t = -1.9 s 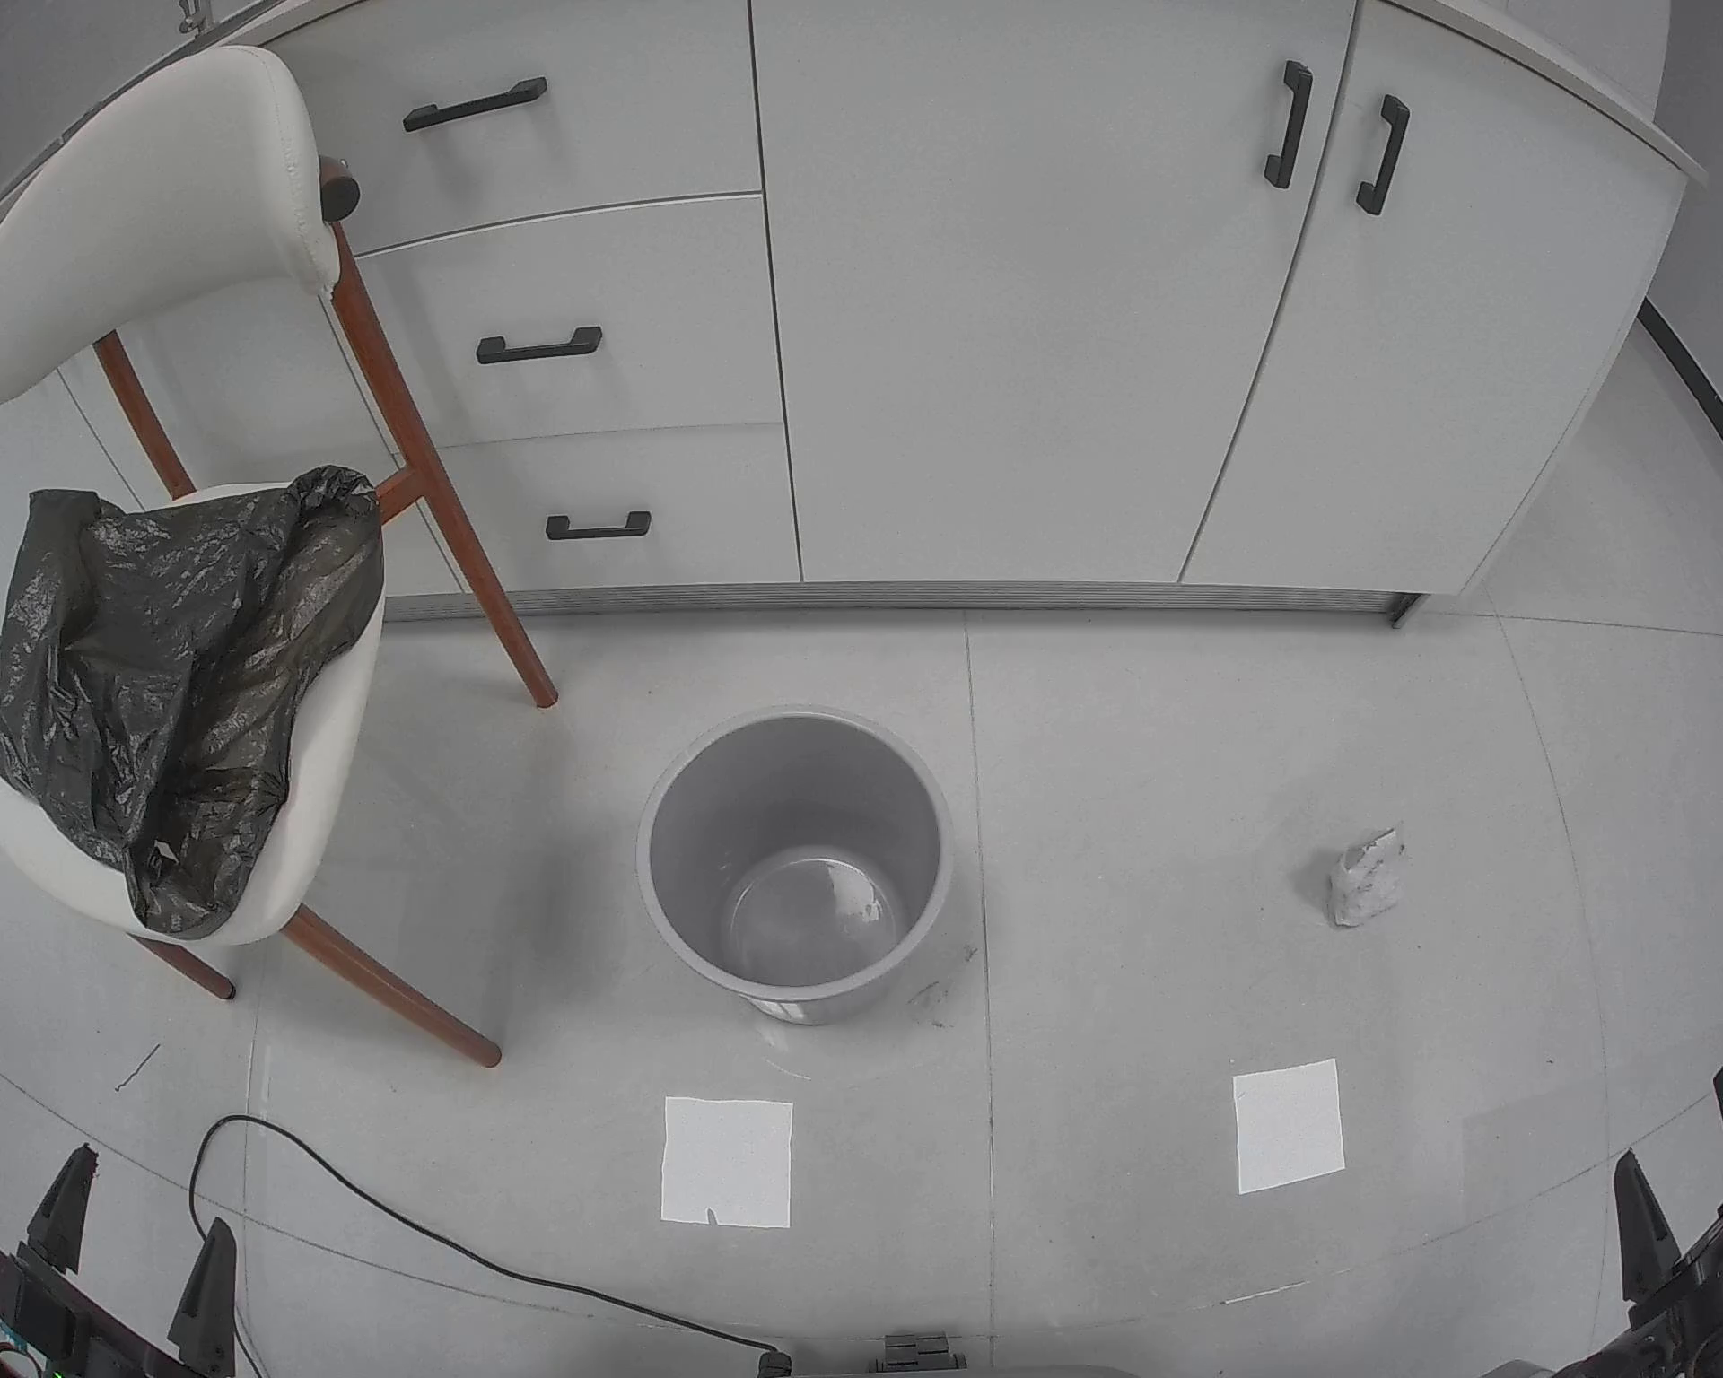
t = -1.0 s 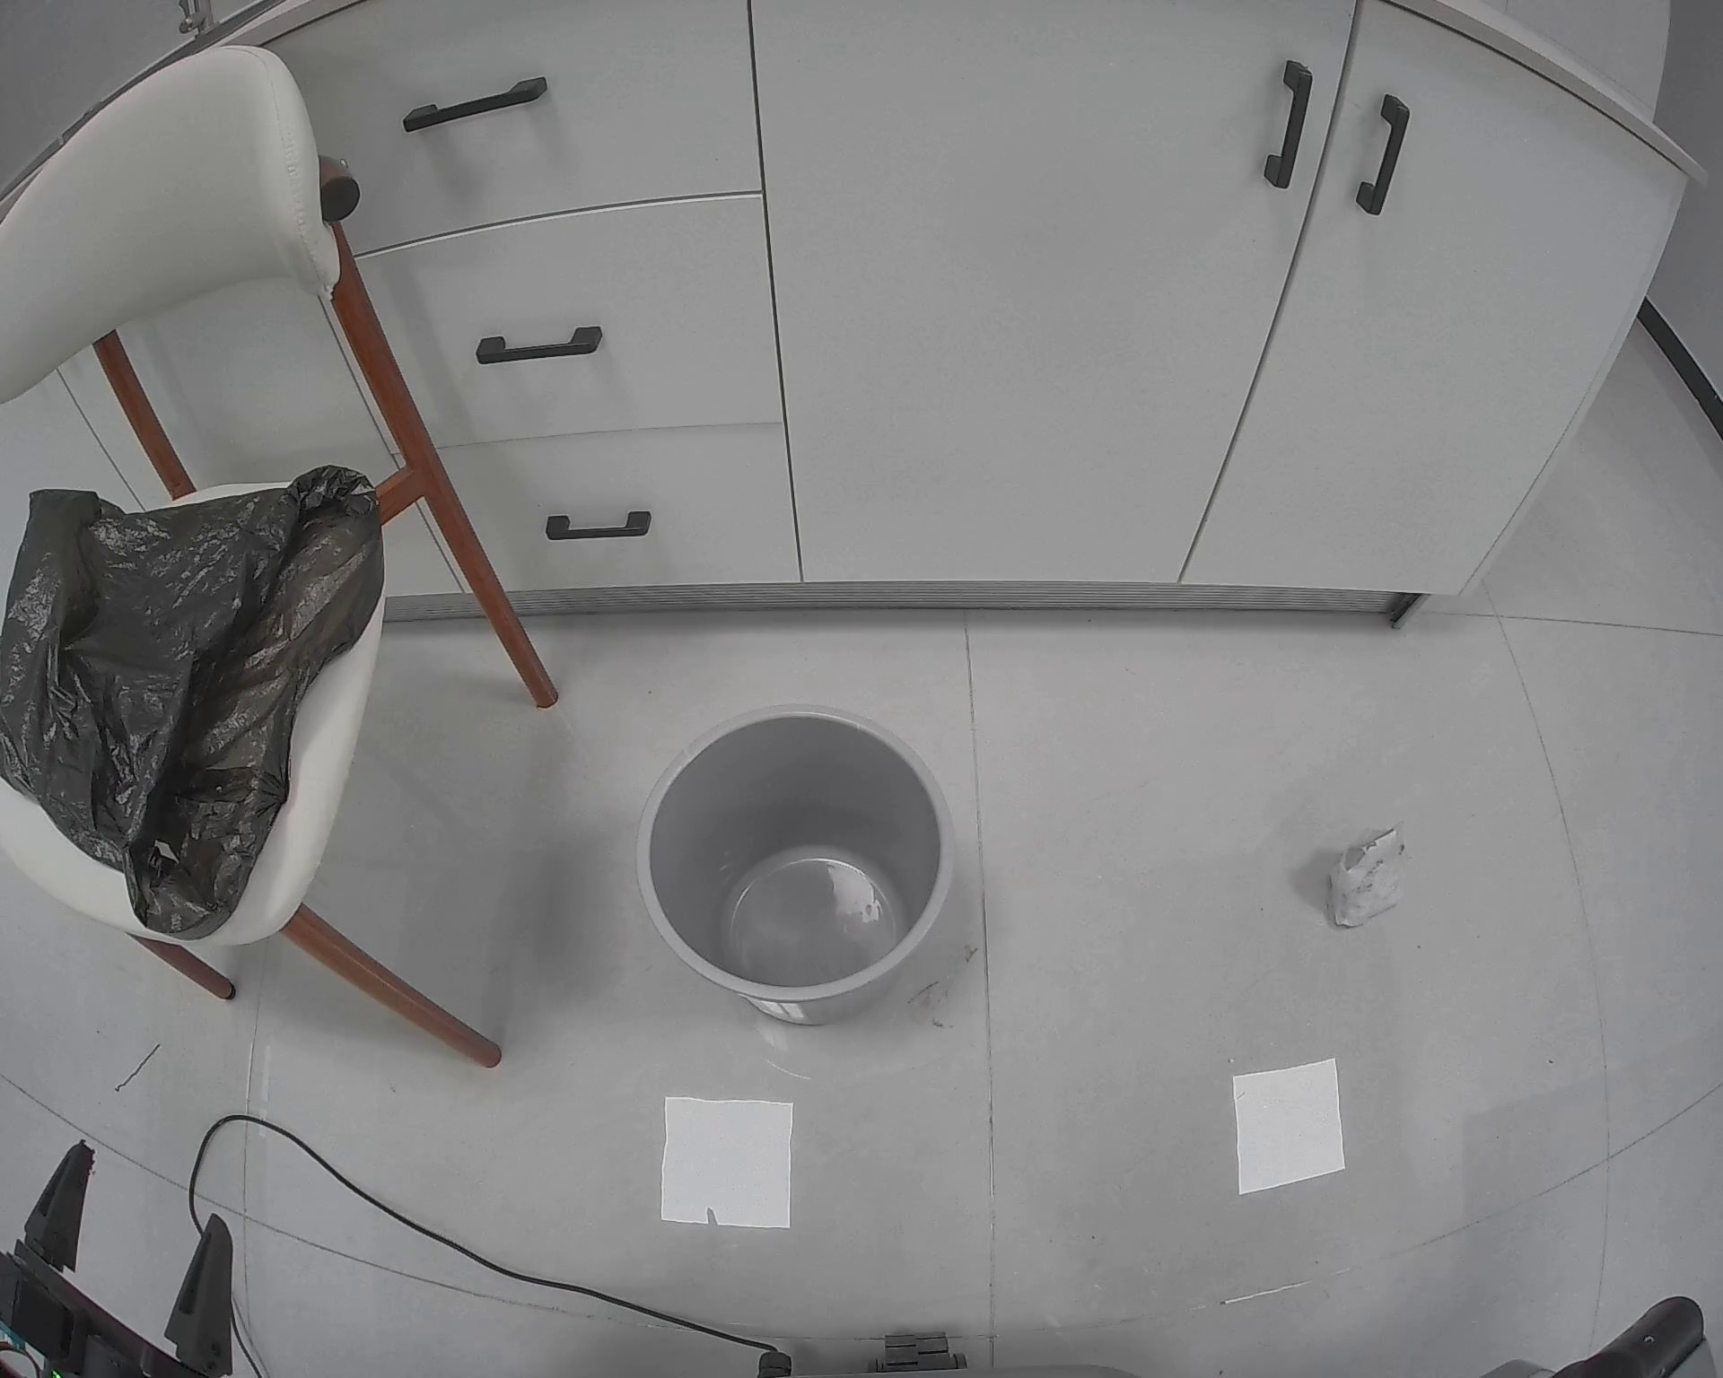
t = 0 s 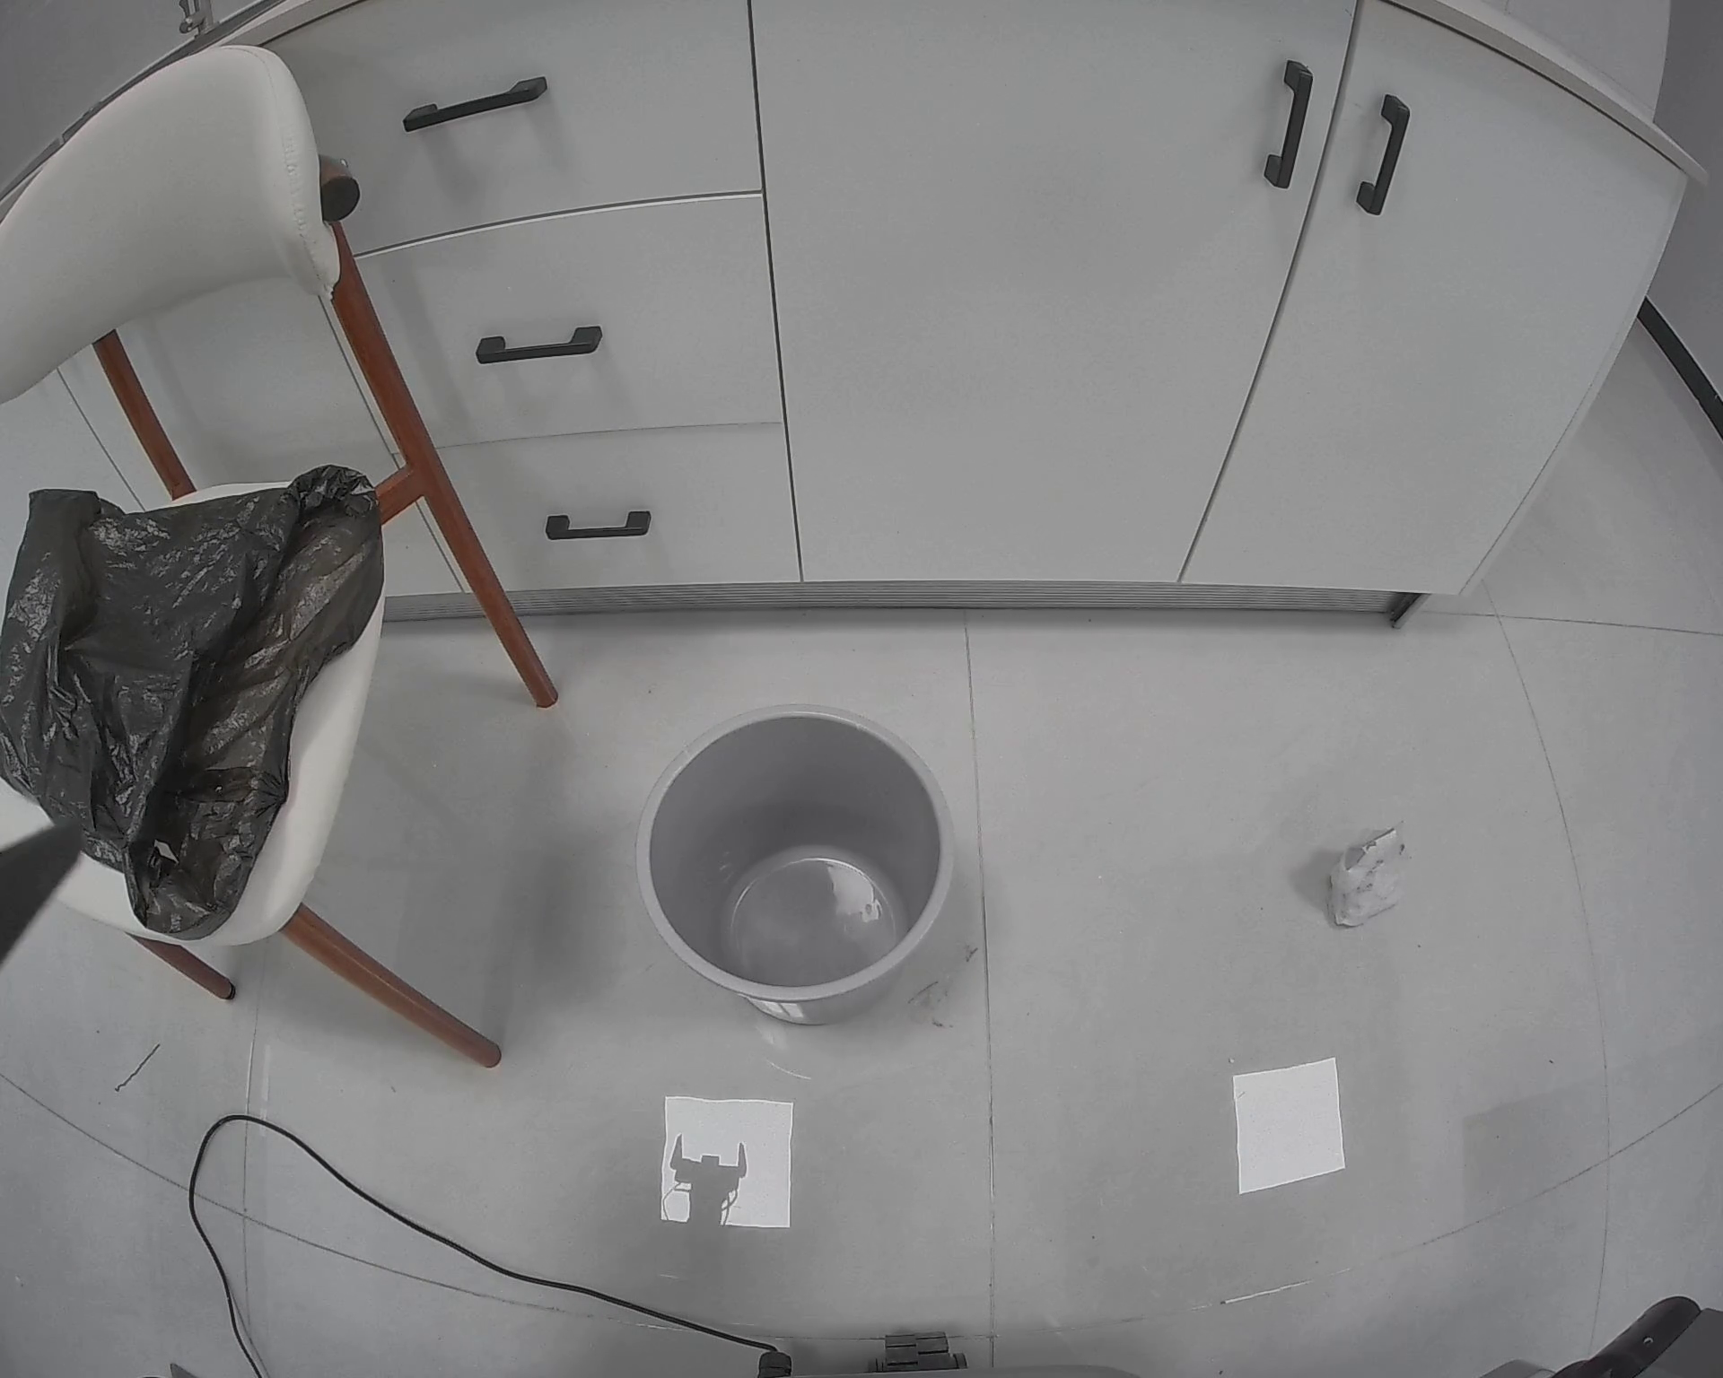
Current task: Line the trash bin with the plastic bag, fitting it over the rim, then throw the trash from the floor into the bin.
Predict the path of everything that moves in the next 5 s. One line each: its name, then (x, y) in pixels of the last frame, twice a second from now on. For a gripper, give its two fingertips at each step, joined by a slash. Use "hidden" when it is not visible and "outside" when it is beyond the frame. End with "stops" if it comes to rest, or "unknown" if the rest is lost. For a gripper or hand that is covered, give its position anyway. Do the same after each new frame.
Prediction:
black plastic bag: (183, 673) (201, 670) (236, 669) (337, 678) (384, 757) (423, 828) (423, 839) stops
robot's left gripper: outside/(61, 842) (121, 1061)/(238, 1151) (207, 964)/(324, 992) (217, 866)/(334, 863) (218, 710)/(337, 664) (217, 701)/(336, 646) (181, 716)/(292, 665) (173, 747)/(283, 702) (192, 758)/(306, 726) (259, 710)/(389, 676) (284, 733)/(417, 693)
robot's right gripper: outside (1630, 888)/(1633, 897) (1562, 851)/(1572, 875) (1521, 786)/(1528, 804) (1375, 586)/(1478, 624) (1302, 665)/(1421, 678) (1620, 726)/(1721, 674) outside outside (1574, 571)/(1565, 519) (1235, 723)/(1259, 712)

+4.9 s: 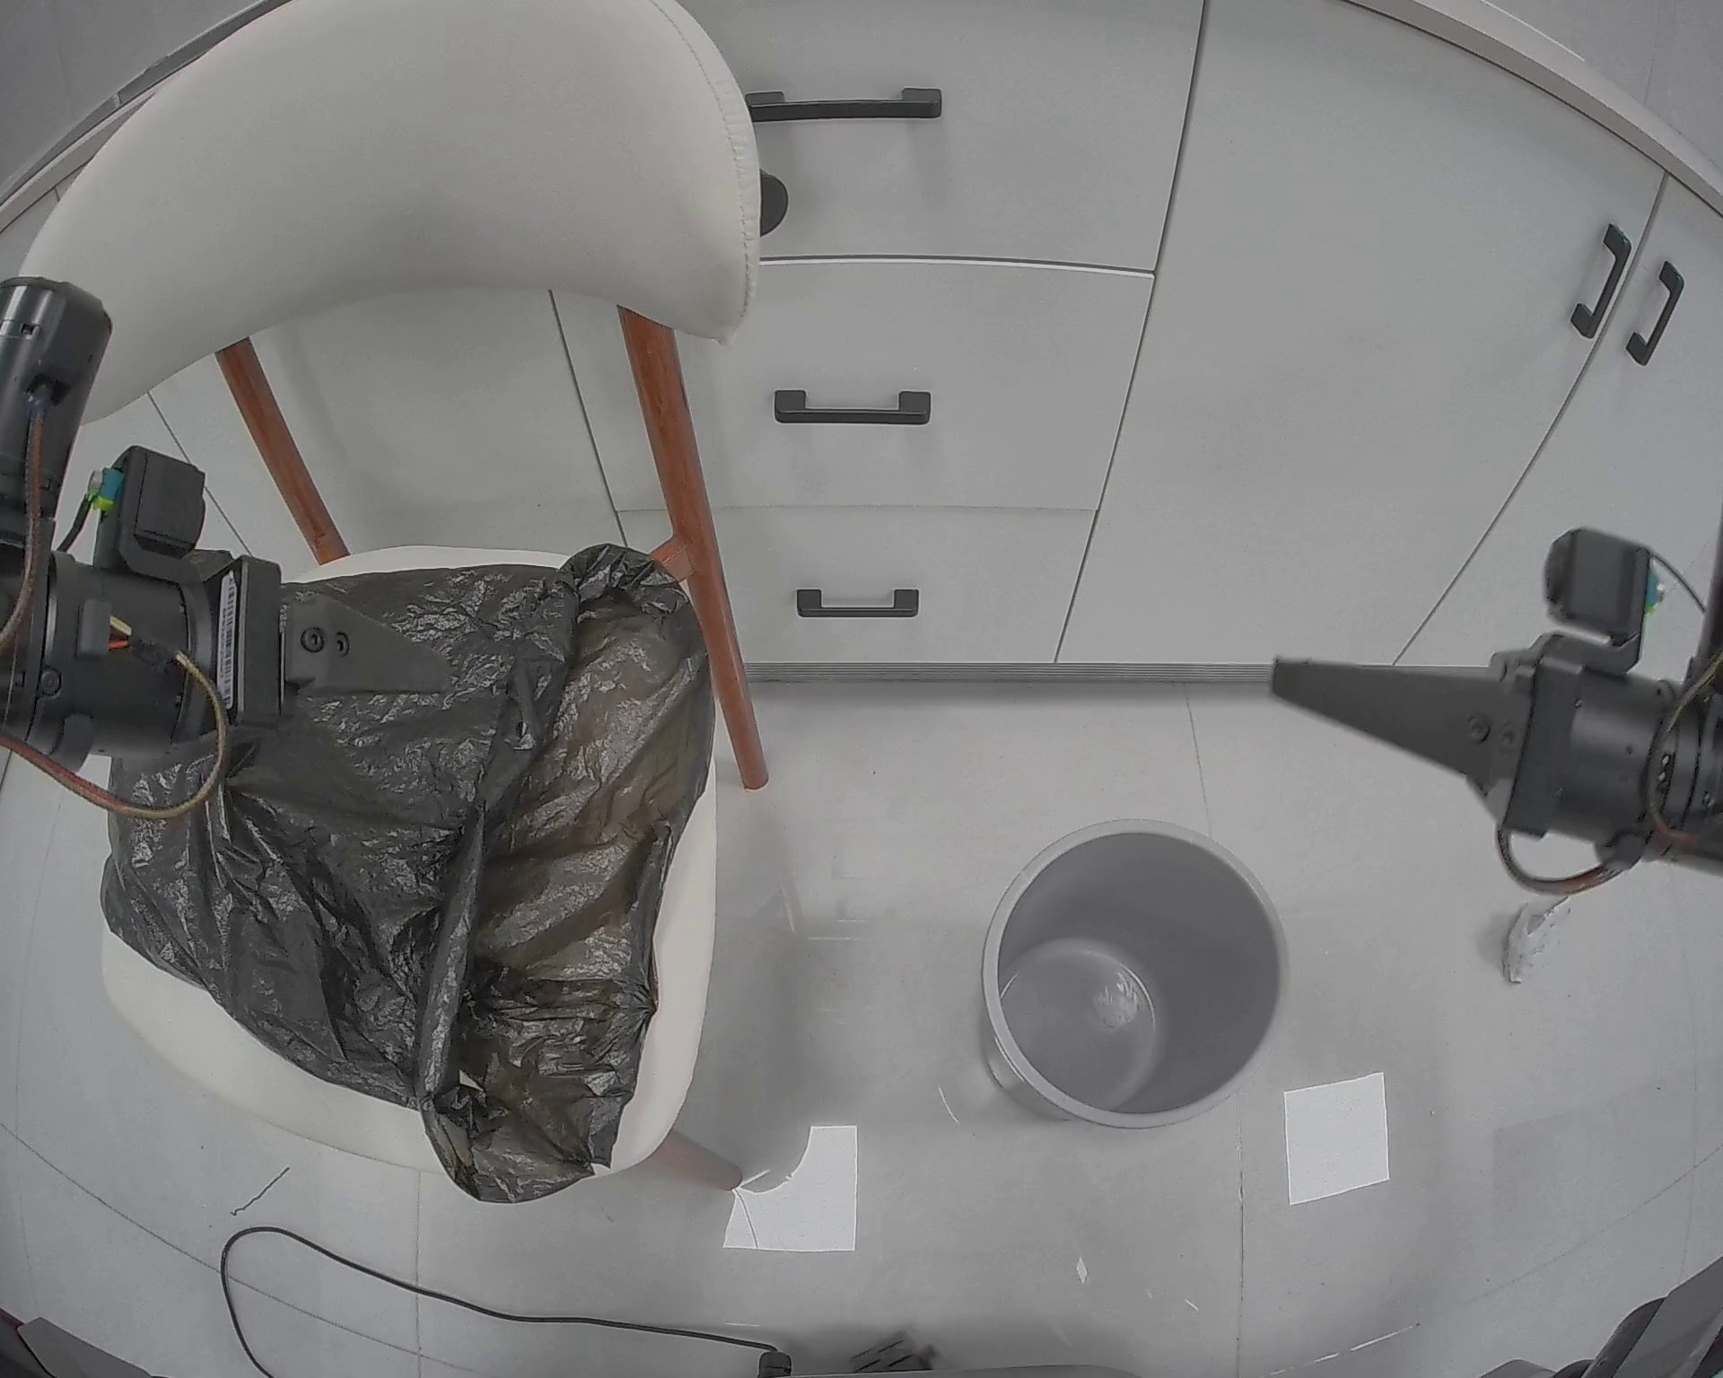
black plastic bag: (423, 840) (463, 845) (529, 863) (582, 877) stops
robot's left gripper: (286, 731)/(420, 691) (284, 713)/(412, 660) (395, 851)/(542, 843) (520, 854)/(683, 855) (589, 861)/(752, 863) (655, 877)/(818, 885) (634, 868)/(793, 912) (628, 871)/(787, 925) (634, 881)/(789, 941) (673, 897)/(681, 900) (646, 879)/(653, 878)
robot's right gripper: (1287, 671)/(1301, 667) (1161, 759)/(1200, 741) (1090, 777)/(1145, 756) (1117, 824)/(1168, 795) (1140, 908)/(1186, 862) (1177, 865)/(1217, 829) (1257, 798)/(1283, 776) (1286, 769)/(1303, 748) stops

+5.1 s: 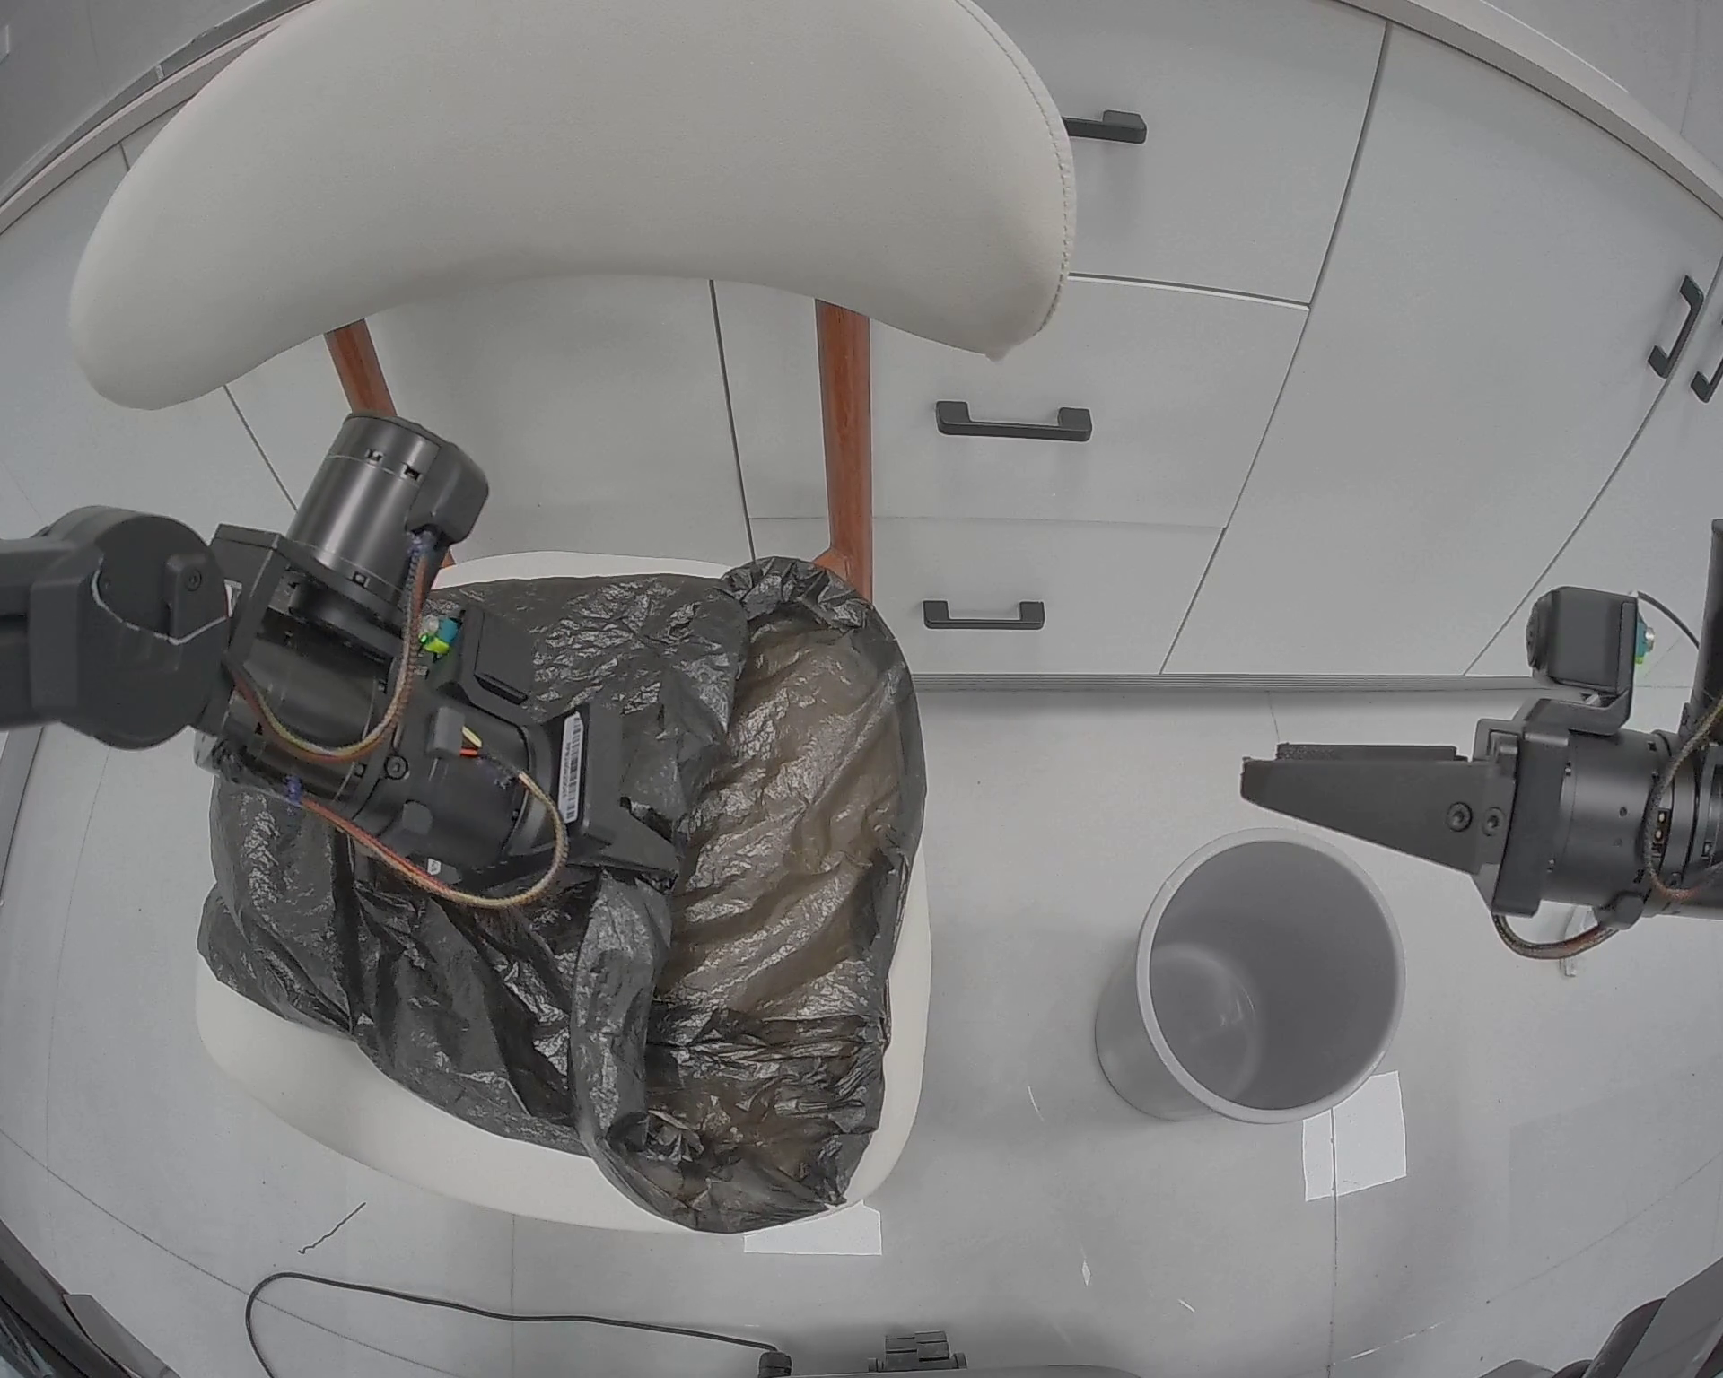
black plastic bag: (582, 872) (580, 868) (579, 865) (578, 864) (577, 864) (575, 872) (578, 897) (595, 910) (617, 912) (660, 899) (799, 890)
robot's left gripper: (644, 872)/(651, 870) (655, 853)/(663, 850) (667, 818)/(674, 815) (660, 810)/(667, 806) (650, 805)/(656, 802) (647, 804)/(654, 800) (644, 843)/(651, 840) (667, 869)/(674, 865) (659, 888)/(666, 884) (691, 793)/(696, 785) (925, 657)/(933, 646)
robot's right gripper: (1256, 768)/(1279, 749) (1013, 907)/(1084, 889) (877, 925)/(967, 919) (816, 896)/(910, 893) (769, 900)/(868, 897) (779, 918)/(812, 916) (797, 931)/(802, 931) (770, 956)/(775, 954) (802, 847)/(807, 848) (890, 753)/(893, 756) (1121, 746)/(1121, 749)

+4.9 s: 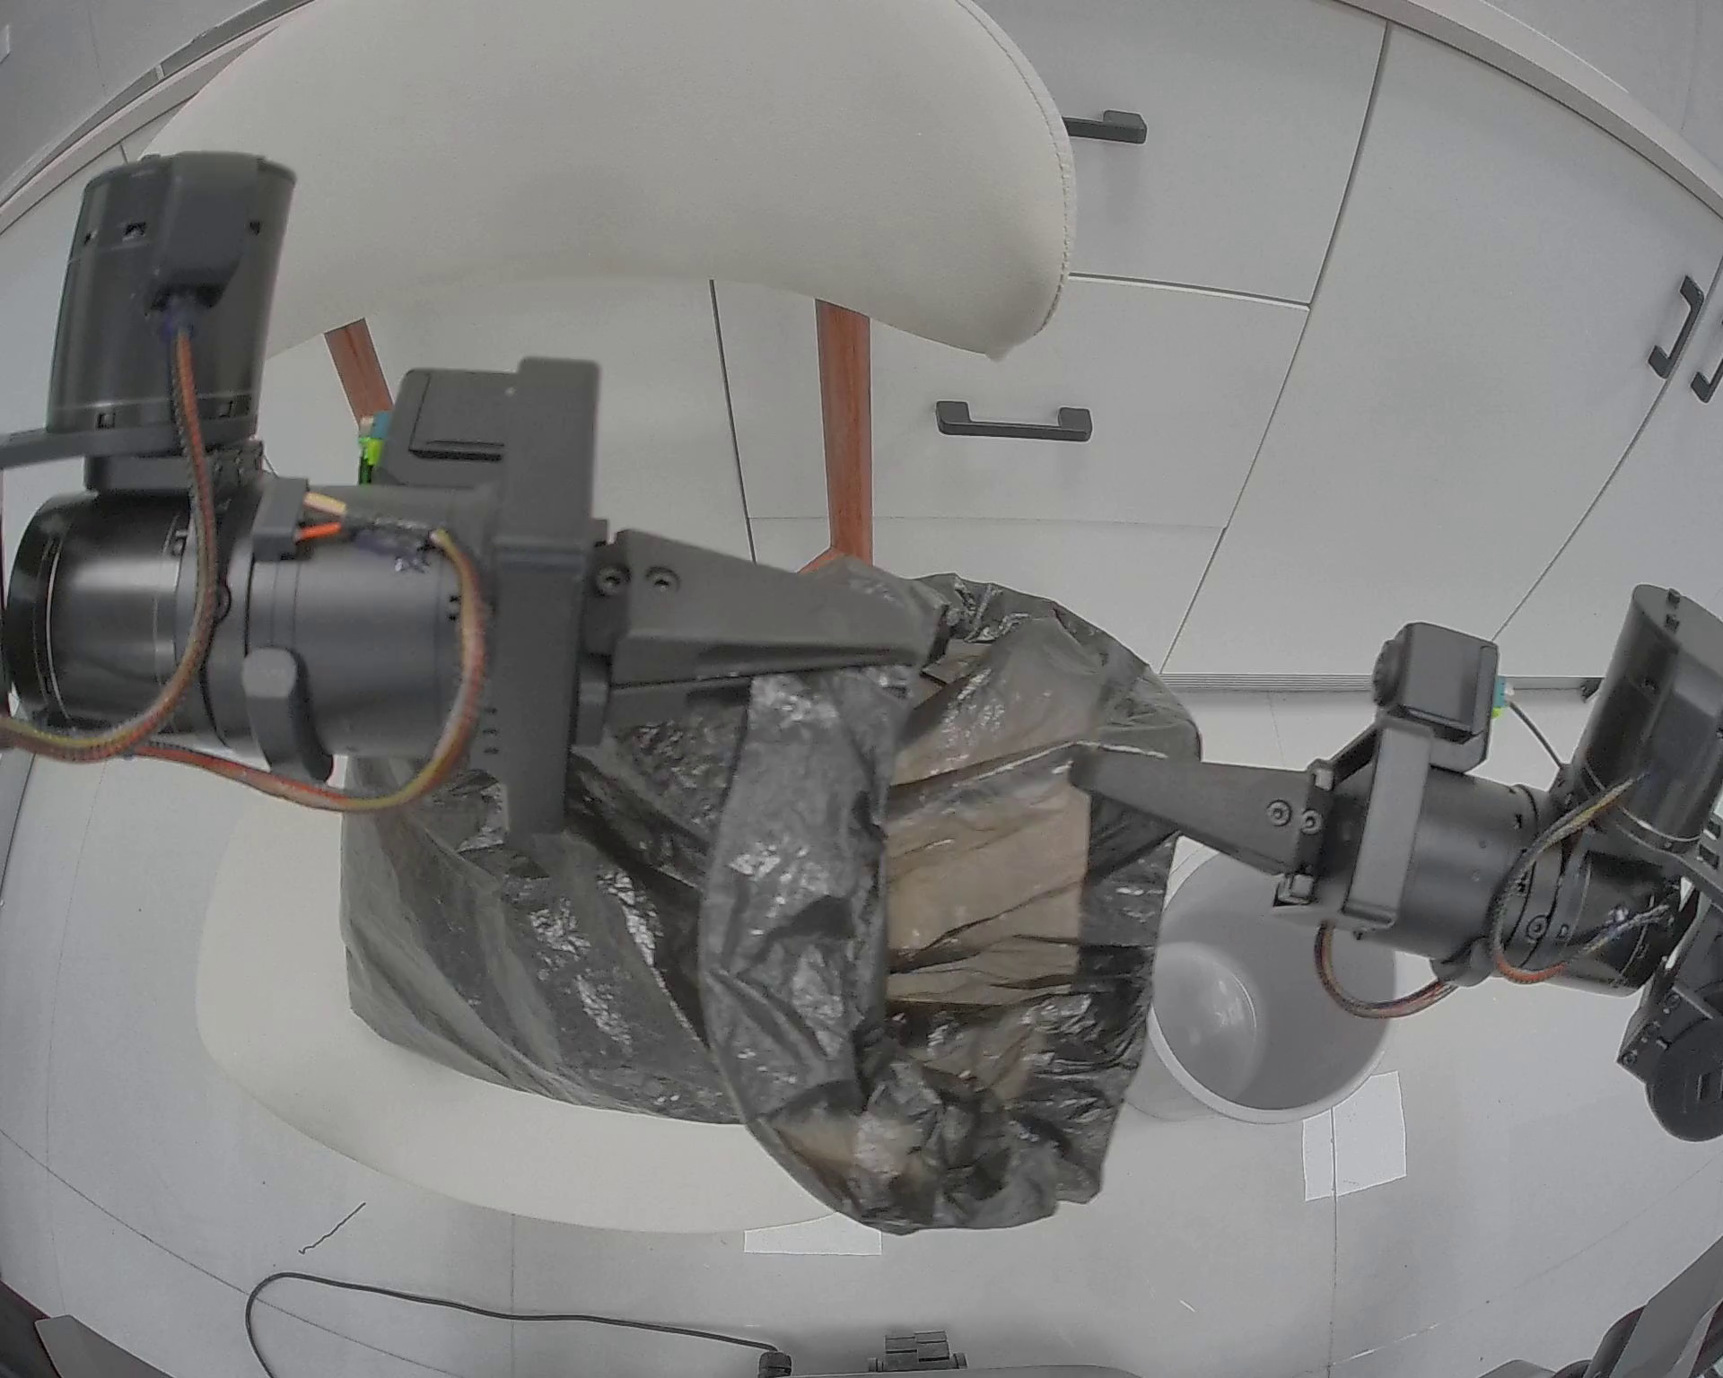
black plastic bag: (778, 888) (883, 896) (902, 915) (972, 928) (1185, 902) (1166, 913) (1147, 925) (1128, 937) (1110, 997) (1072, 1033) (1063, 1050)
robot's left gripper: (874, 654)/(881, 643) (1084, 645)/(1095, 634) (1168, 710)/(1180, 699) (1260, 700)/(1272, 690) (1306, 714)/(1318, 705) (1230, 687)/(1240, 679) (1163, 761)/(1172, 754) (1067, 746)/(1074, 741) (1051, 892)/(1058, 888) (989, 971)/(996, 968) (1020, 1023)/(1026, 1018)
robot's right gripper: (1081, 761)/(1081, 763) (1208, 737)/(1206, 739) (1229, 758)/(1227, 760) (1266, 755)/(1264, 757) (1330, 739)/(1328, 741) (1337, 727)/(1335, 729) (1318, 770)/(1316, 772) (1249, 822)/(1248, 824) (1237, 913)/(1237, 915) (1222, 989)/(1222, 989) (1228, 999)/(1228, 999)

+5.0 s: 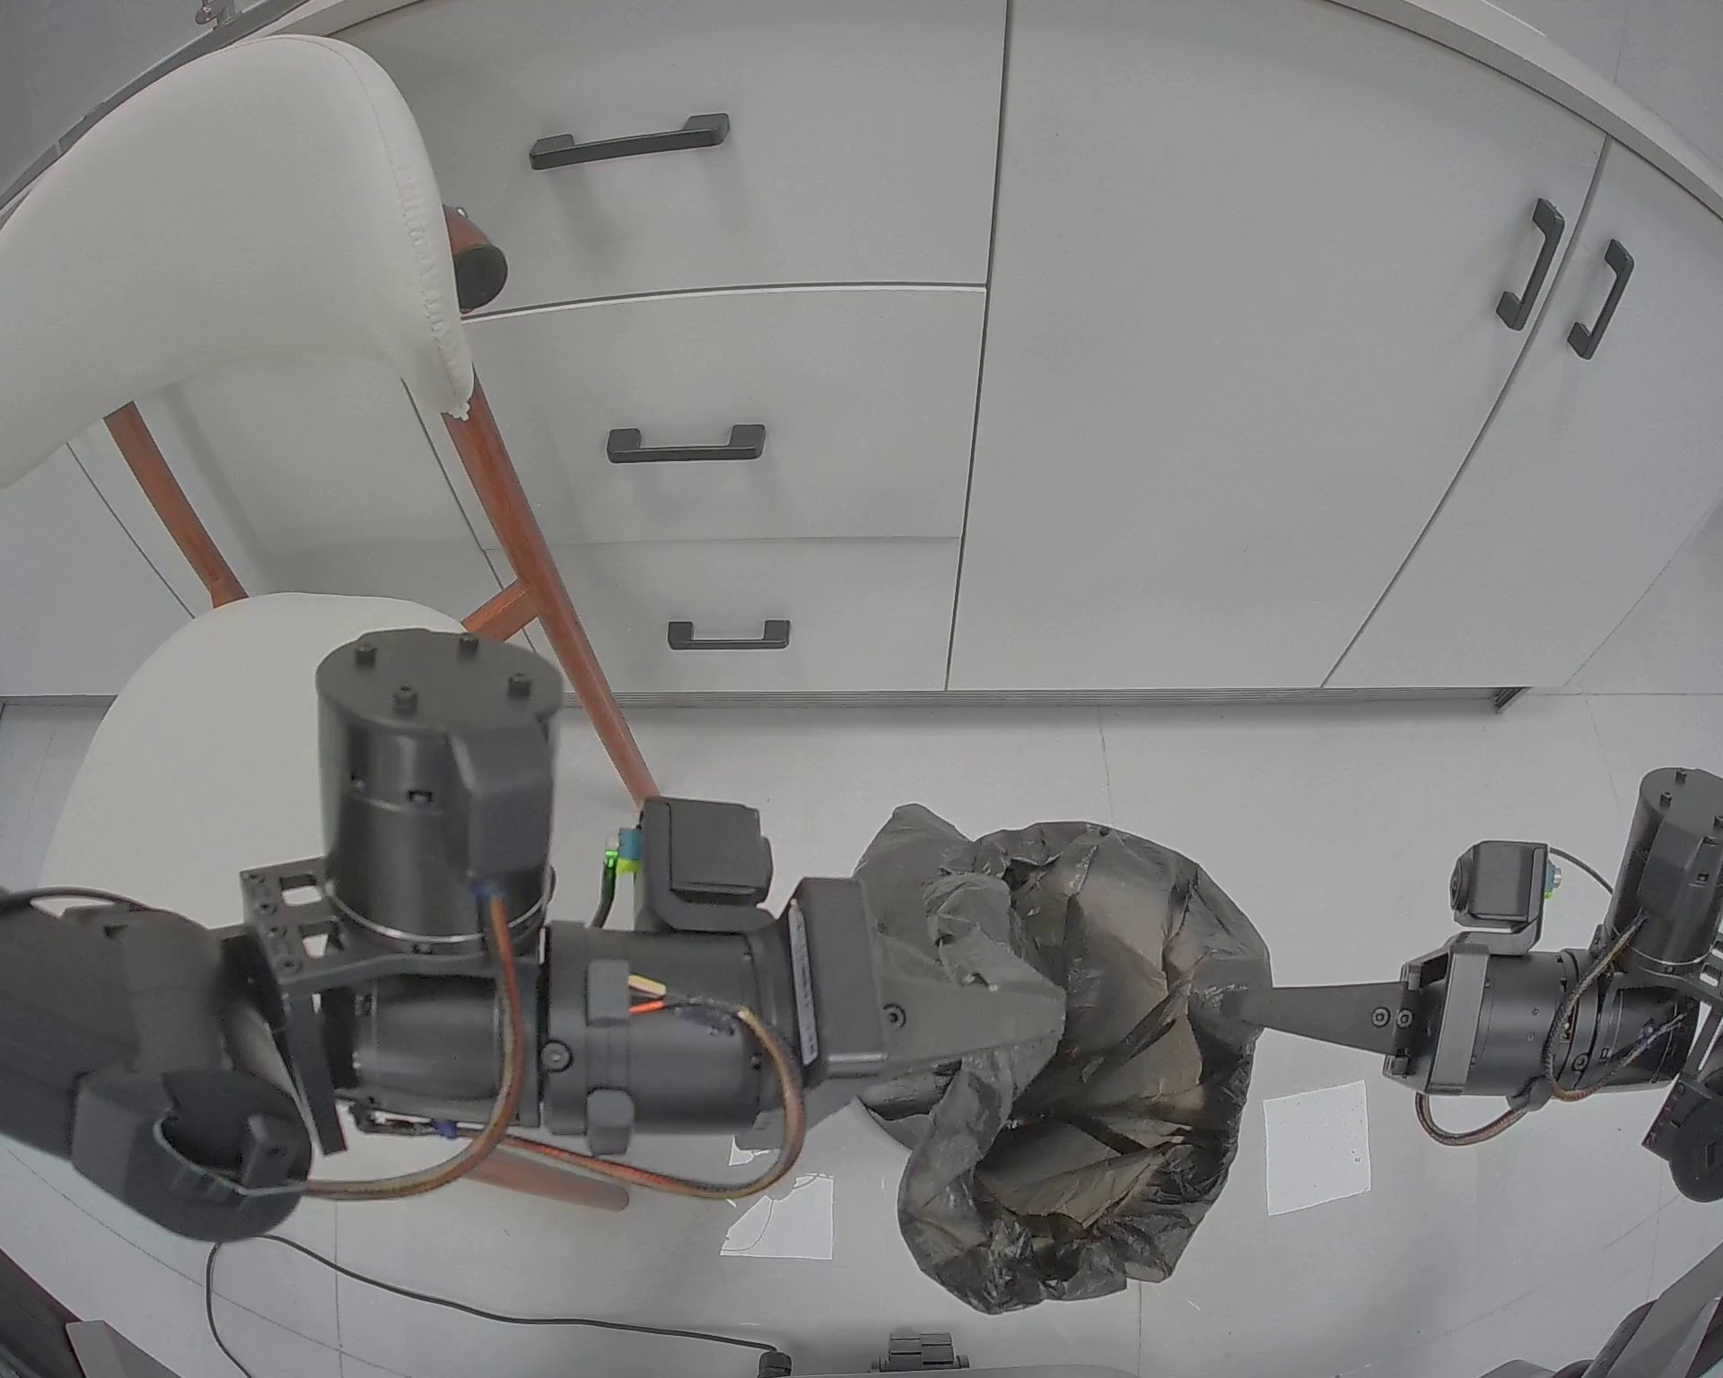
black plastic bag: (1063, 1050) (1069, 1066) (1090, 1039) (1066, 1009) (1113, 1032) (1143, 1053) (1110, 1017) (1047, 939) (991, 953) (993, 958) (977, 969)
robot's left gripper: (1020, 1023)/(1026, 1018) (1040, 1072)/(1047, 1068) (1105, 1011)/(1112, 1006) (1045, 953)/(1050, 947) (1116, 1010)/(1122, 1004) (1266, 1140)/(1274, 1134) (1183, 1190)/(1191, 1185) (1020, 867)/(1025, 861) (1034, 878)/(1039, 872) (1004, 912)/(1009, 906) (908, 1002)/(913, 997)
robot's right gripper: (1228, 999)/(1228, 999) (1248, 1011)/(1248, 1011) (1245, 973)/(1246, 973) (1215, 941)/(1216, 942) (1251, 927)/(1253, 928) (1260, 922)/(1262, 924) (1240, 881)/(1242, 882) (1220, 795)/(1222, 797) (1218, 796)/(1220, 797) (1200, 837)/(1202, 837) (1178, 862)/(1180, 863)

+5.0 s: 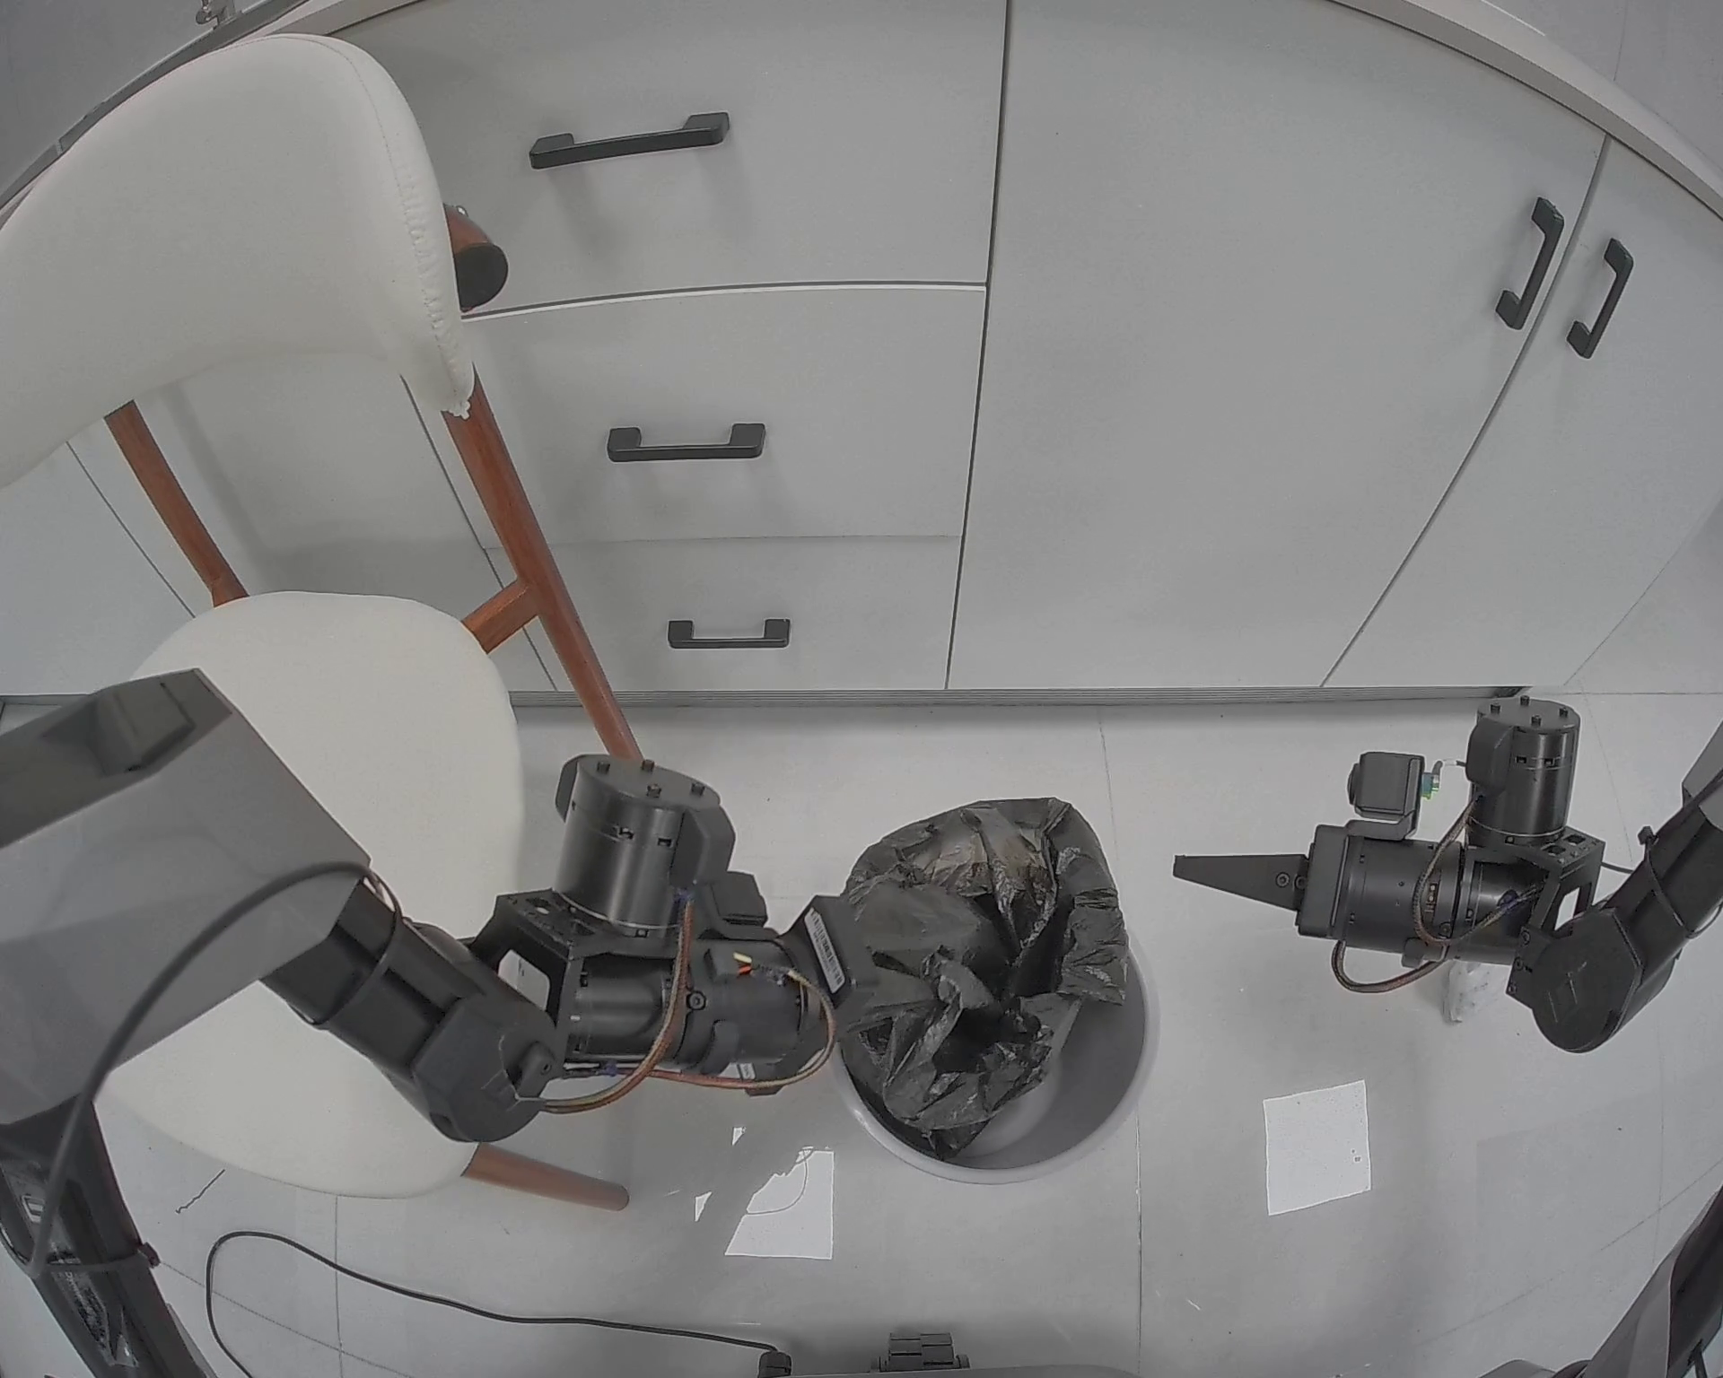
robot's left gripper: (908, 1002)/(913, 997) (871, 1078)/(877, 1074) (882, 1046)/(889, 1041) (819, 1085)/(923, 1005) (843, 1097)/(951, 1018) (851, 1111)/(973, 1054) (849, 1102)/(972, 1044) (849, 1109)/(972, 1052) (849, 1106)/(973, 1049) (854, 1101)/(978, 1044) (866, 1116)/(991, 1062)
robot's right gripper: (1178, 862)/(1180, 863) (1151, 876)/(1153, 876) (1140, 884)/(1142, 884) (1132, 912)/(1134, 912) (1131, 975)/(1134, 974) (1108, 1001)/(1111, 1001) (1098, 982)/(1145, 971) (1072, 1016)/(1127, 995) (1067, 1014)/(1123, 997) (1033, 1009)/(1091, 995) (1050, 999)/(1056, 996)

